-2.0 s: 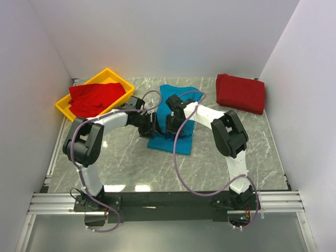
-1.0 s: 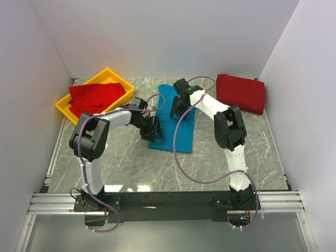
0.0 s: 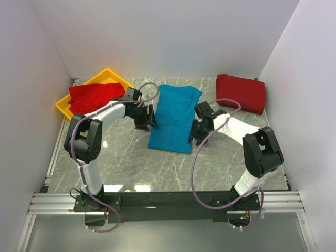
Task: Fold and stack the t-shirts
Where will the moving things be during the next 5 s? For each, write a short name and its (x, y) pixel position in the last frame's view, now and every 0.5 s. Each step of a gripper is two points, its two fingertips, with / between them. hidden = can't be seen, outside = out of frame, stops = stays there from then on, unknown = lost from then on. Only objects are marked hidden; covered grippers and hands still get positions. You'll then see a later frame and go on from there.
teal t-shirt: (174, 119) (174, 119) (174, 119) (174, 119) (174, 119) (174, 119) (174, 119) (174, 119) (174, 119) (174, 121) (172, 127)
robot's left gripper: (149, 130)/(158, 128) (144, 136)/(153, 133) (143, 137)/(152, 134) (142, 138)/(150, 136) (142, 144)/(150, 143) (144, 147)/(152, 145) (147, 148)/(152, 147) (149, 147)/(152, 147) (152, 148)/(152, 148) (149, 145)/(149, 145) (145, 151)/(145, 151)
robot's right gripper: (189, 142)/(195, 144) (184, 149)/(189, 151) (186, 151)/(191, 153) (188, 154)/(189, 154) (188, 154)/(188, 154) (188, 154)/(188, 154) (187, 154)/(187, 154) (187, 154)/(187, 154) (187, 154)/(187, 154) (192, 151)/(192, 151) (192, 158)/(192, 158)

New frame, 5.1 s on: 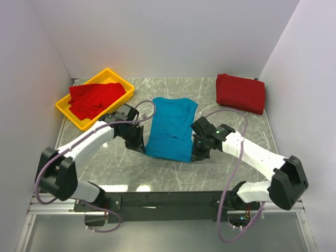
teal t-shirt: (172, 130) (173, 128) (175, 124) (175, 122) (174, 120) stops
robot's left gripper: (145, 152)/(145, 152) (148, 141)/(148, 141) (154, 124)/(154, 124) (154, 115)/(154, 115) (154, 110)/(154, 110) (151, 107)/(156, 104) (142, 110)/(151, 104) (146, 117)/(155, 113) (148, 117)/(156, 114) (152, 117)/(157, 114) (155, 117)/(155, 117)
robot's right gripper: (192, 160)/(192, 160) (195, 153)/(195, 153) (200, 133)/(200, 133) (198, 118)/(198, 118) (197, 112)/(197, 112) (193, 106)/(197, 108) (191, 107)/(203, 113) (189, 121)/(200, 127) (188, 117)/(199, 123) (188, 117)/(199, 123) (187, 112)/(196, 119)

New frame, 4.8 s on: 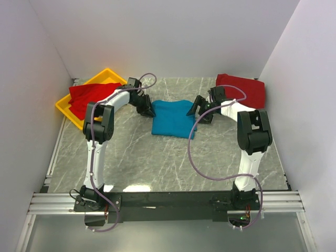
teal t-shirt: (174, 119) (174, 119) (174, 117) (172, 118) (176, 117) (189, 111) (204, 99) (219, 88) (229, 82) (233, 84) (236, 85)
robot's left gripper: (154, 117)/(156, 116) (155, 117)/(155, 117) (156, 117)/(156, 117) (157, 117)/(157, 117) (148, 115)/(154, 112) (142, 119)/(148, 115) (140, 119)/(146, 116) stops
robot's right gripper: (187, 115)/(197, 121) (184, 108)/(193, 115) (181, 106)/(187, 110) (175, 111)/(177, 112) (182, 110)/(183, 111) (197, 100)/(198, 100) (211, 81)/(212, 81) (223, 69)/(224, 68) (235, 61)/(236, 62) (240, 66)/(241, 66) (240, 71)/(241, 71)

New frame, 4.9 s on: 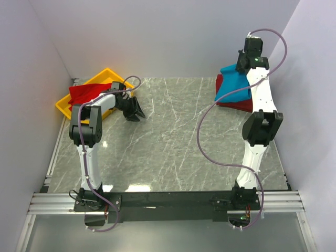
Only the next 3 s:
robot's left gripper: (139, 121)/(145, 117) (139, 122)/(145, 118) (139, 122)/(145, 118) (139, 122)/(145, 118) (138, 121)/(144, 118) (133, 113)/(140, 110) (122, 118)/(131, 114)
robot's right gripper: (241, 69)/(242, 70) (241, 72)/(242, 72) (244, 68)/(245, 68) (246, 75)/(259, 79) (251, 80)/(266, 85) (230, 84)/(247, 91) (191, 123)/(207, 126)

